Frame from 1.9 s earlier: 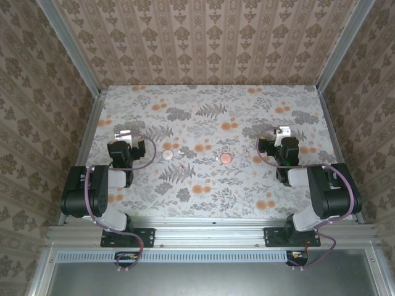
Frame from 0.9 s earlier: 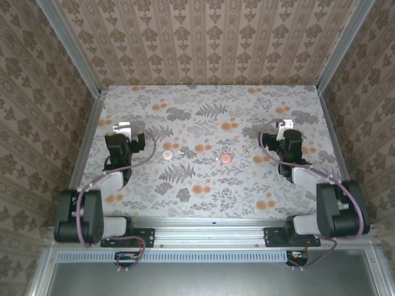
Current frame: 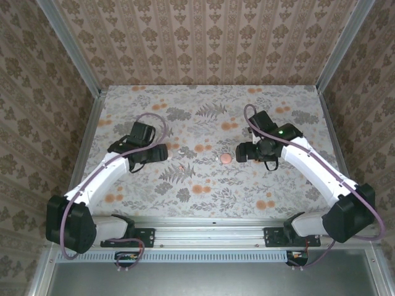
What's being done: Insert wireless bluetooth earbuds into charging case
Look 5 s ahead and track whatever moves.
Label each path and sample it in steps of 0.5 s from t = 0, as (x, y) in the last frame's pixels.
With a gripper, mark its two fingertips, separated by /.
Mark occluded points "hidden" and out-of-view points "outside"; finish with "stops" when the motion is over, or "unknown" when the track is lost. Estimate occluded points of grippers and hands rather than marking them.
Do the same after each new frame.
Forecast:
pink round charging case: (226, 158) (226, 158) (226, 158) (226, 158) (226, 158) (226, 158) (227, 158) (229, 159) hidden (205, 153) (194, 157)
robot's left gripper: (145, 154)/(163, 152) (144, 160)/(160, 155) (143, 162)/(160, 157) (143, 162)/(159, 156) (143, 162)/(159, 157) (143, 162)/(159, 157) (143, 162)/(159, 157) (144, 162)/(159, 156) (154, 153)/(167, 150) (173, 147)/(184, 147) (186, 149)/(193, 152)
robot's right gripper: (240, 156)/(260, 155) (230, 155)/(244, 153) (224, 151)/(239, 149) (221, 154)/(235, 153) (219, 157)/(233, 155) (219, 157)/(233, 156) (220, 158)/(232, 157) (222, 160)/(232, 159) (220, 149)/(229, 148) (201, 157)/(207, 148) (192, 161)/(197, 151)

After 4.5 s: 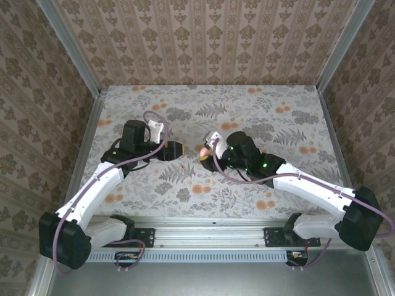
pink round charging case: (205, 153) (194, 157) hidden hidden (194, 159) (196, 160) (197, 162) (197, 163) (197, 163) (199, 160) (199, 160)
robot's left gripper: (174, 146)/(184, 147) (186, 149)/(193, 152) (189, 151)/(195, 154) (193, 154)/(196, 156) (192, 155)/(194, 157) (194, 158)/(195, 162) (195, 160)/(196, 164) (197, 164)/(198, 168) (196, 163)/(197, 168) (195, 159)/(198, 173) (196, 158)/(199, 171)
robot's right gripper: (201, 157)/(207, 148) (192, 161)/(197, 151) (189, 163)/(193, 152) (189, 161)/(194, 151) (195, 161)/(203, 144) (205, 164)/(206, 152) (202, 169)/(201, 157) (199, 167)/(197, 156) (199, 165)/(199, 162) (206, 159)/(205, 156) (204, 160)/(203, 157)

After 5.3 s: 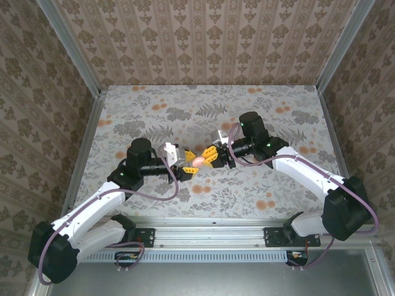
pink round charging case: (198, 162) (197, 161) (198, 160) (198, 160) (197, 160) (198, 159) (189, 154) (170, 149) (151, 150) (136, 152) (129, 154)
robot's left gripper: (197, 158)/(199, 169) (197, 160)/(199, 167) (197, 160)/(198, 165) (197, 160)/(198, 165) (196, 160)/(197, 164) (196, 161)/(197, 166) (191, 157)/(193, 160) (172, 154)/(175, 156) (149, 152)/(153, 153) (133, 156)/(137, 156) (128, 158)/(132, 157)
robot's right gripper: (203, 162)/(202, 159) (203, 161)/(202, 158) (202, 165)/(199, 156) (199, 164)/(197, 155) (199, 162)/(197, 153) (202, 148)/(202, 139) (204, 142)/(205, 133) (208, 135)/(214, 130) (190, 145)/(197, 142) (178, 159)/(184, 154) (178, 165)/(184, 160)

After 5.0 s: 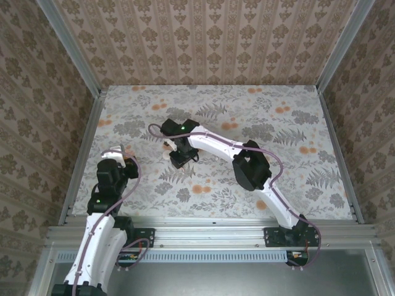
pink round charging case: (129, 154) (128, 154) (128, 154) (128, 154) (131, 154) (153, 149) (177, 147) (195, 150) (199, 149) stops
pink earbud: (181, 168) (181, 168) (181, 168) (181, 168) hidden hidden hidden hidden hidden (199, 145) (198, 145)
robot's left gripper: (128, 158)/(132, 157) (128, 158)/(131, 157) (128, 158)/(131, 157) (128, 158)/(131, 157) (130, 158)/(133, 157) (152, 157)/(155, 156) (186, 151)/(188, 153) (198, 153)/(199, 156) (200, 151)/(202, 154) stops
robot's right gripper: (178, 165)/(184, 160) (176, 167)/(182, 162) (177, 169)/(183, 165) (178, 168)/(183, 165) (180, 167)/(183, 164) (195, 157)/(199, 155) (209, 146)/(213, 144) (208, 141)/(211, 138) (201, 141)/(204, 138) (199, 142)/(202, 139) (197, 144)/(200, 140)

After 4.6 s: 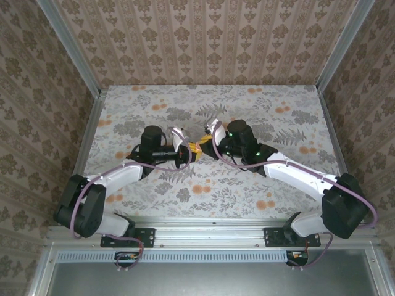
robot's right gripper: (198, 142)/(201, 139) (197, 144)/(199, 140) (196, 145)/(199, 140) (198, 141)/(203, 135) (203, 147)/(207, 142) (200, 146)/(204, 145) (197, 147)/(201, 146) (199, 148)/(202, 147) (201, 147)/(205, 146) (202, 146)/(206, 145) (201, 149)/(204, 149)

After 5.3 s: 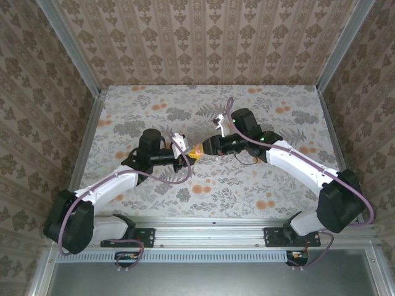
pink round charging case: (199, 149) (199, 150) (200, 152) (201, 155) (202, 157) stops
pink earbud: (198, 148) (198, 149) (198, 152) (199, 154) (200, 156) stops
robot's left gripper: (199, 152)/(200, 155) (199, 152)/(200, 155) (199, 156)/(200, 159) (200, 159)/(201, 162) (200, 160)/(201, 163) stops
robot's right gripper: (200, 149)/(203, 148) (198, 147)/(202, 147) (206, 148)/(210, 148) (230, 146)/(236, 144) (244, 147)/(250, 144) (243, 153)/(249, 149) stops

